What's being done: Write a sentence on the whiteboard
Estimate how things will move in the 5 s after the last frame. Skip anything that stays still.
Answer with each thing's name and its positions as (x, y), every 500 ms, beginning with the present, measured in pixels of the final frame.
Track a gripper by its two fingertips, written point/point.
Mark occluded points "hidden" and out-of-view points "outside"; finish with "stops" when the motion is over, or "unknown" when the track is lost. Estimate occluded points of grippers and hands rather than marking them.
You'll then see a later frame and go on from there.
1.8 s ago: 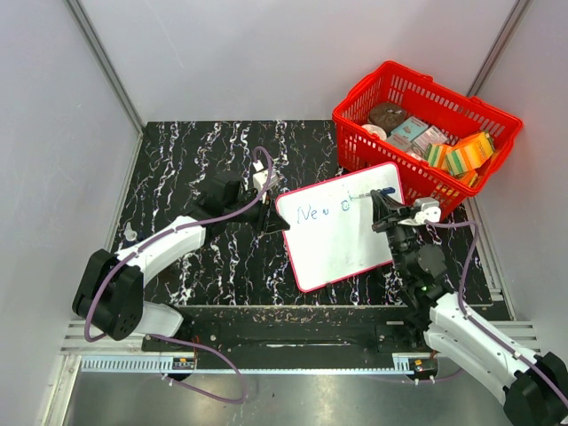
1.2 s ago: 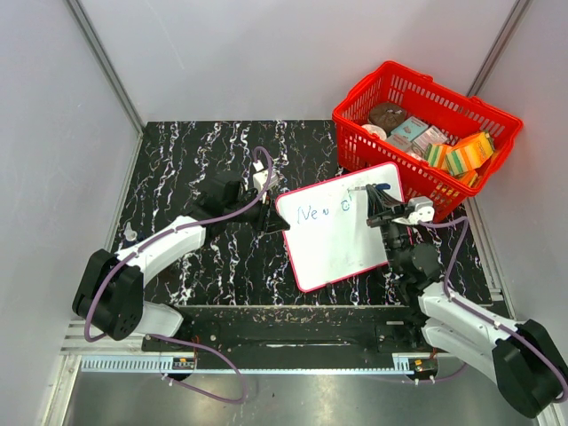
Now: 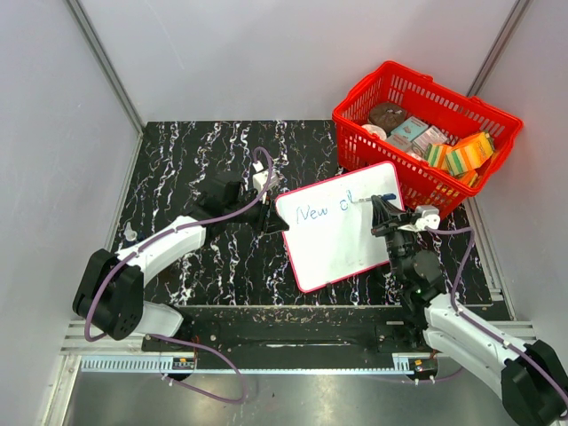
blue marker pen: (374, 199) (374, 202) (372, 197) (371, 195) (372, 194) (380, 193) (385, 195) stops
robot's left gripper: (285, 223)/(288, 226) (284, 224)/(287, 227) (284, 224)/(287, 227) (284, 224)/(287, 228) (283, 225)/(286, 229) (274, 222)/(282, 232) (263, 215)/(280, 225) (281, 219)/(290, 221) (294, 214)/(295, 214) (296, 213)/(296, 213) (287, 218)/(287, 219)
robot's right gripper: (377, 196)/(378, 196) (377, 200)/(377, 200) (374, 194)/(374, 194) (374, 191)/(375, 191) (374, 190)/(374, 190) (385, 189)/(386, 189) (388, 191)/(389, 191) stops

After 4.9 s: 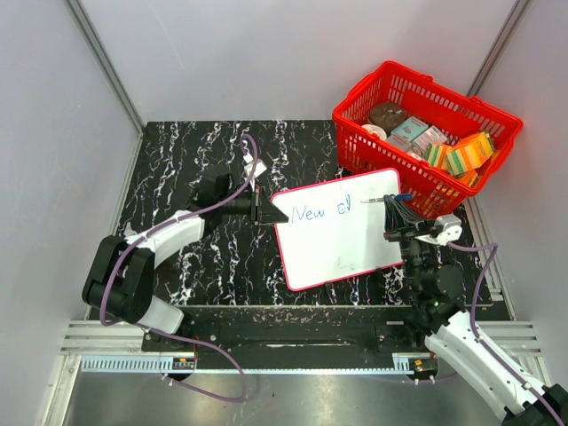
blue marker pen: (387, 199) (377, 199) (370, 199) (369, 198) (370, 198) (370, 199) (370, 198) (371, 197) (372, 197) (375, 199) (376, 202)
robot's right gripper: (389, 195)/(390, 195) (375, 198)/(375, 198) (371, 195)/(371, 195) (373, 193)/(374, 193) (373, 193)/(374, 193) (374, 195)/(374, 195) (372, 194)/(373, 194) (373, 193)/(373, 193) (376, 193)/(376, 192) (379, 195)/(379, 195) (379, 199)/(379, 198)

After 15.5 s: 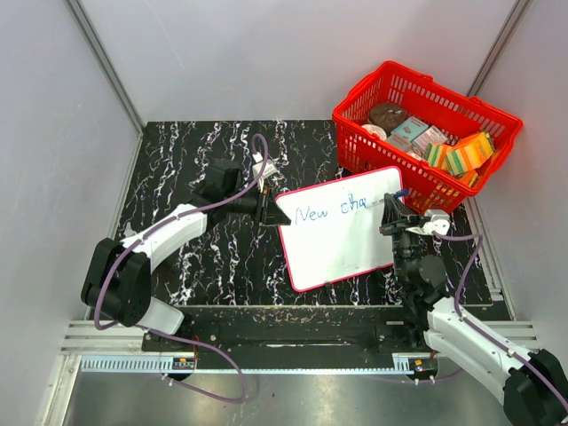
blue marker pen: (387, 199) (388, 196) (388, 193) (390, 194) (393, 197) (392, 196) (388, 192) (390, 192) (393, 194) (395, 198) (398, 197)
robot's right gripper: (390, 195)/(390, 195) (391, 192)/(391, 192) (392, 187)/(393, 187) (395, 188)/(396, 188) (397, 193)/(397, 193) (394, 191)/(394, 191) (392, 187)/(392, 187) (395, 186)/(395, 186) (397, 190)/(397, 190) (397, 194)/(397, 194) (402, 193)/(403, 193)

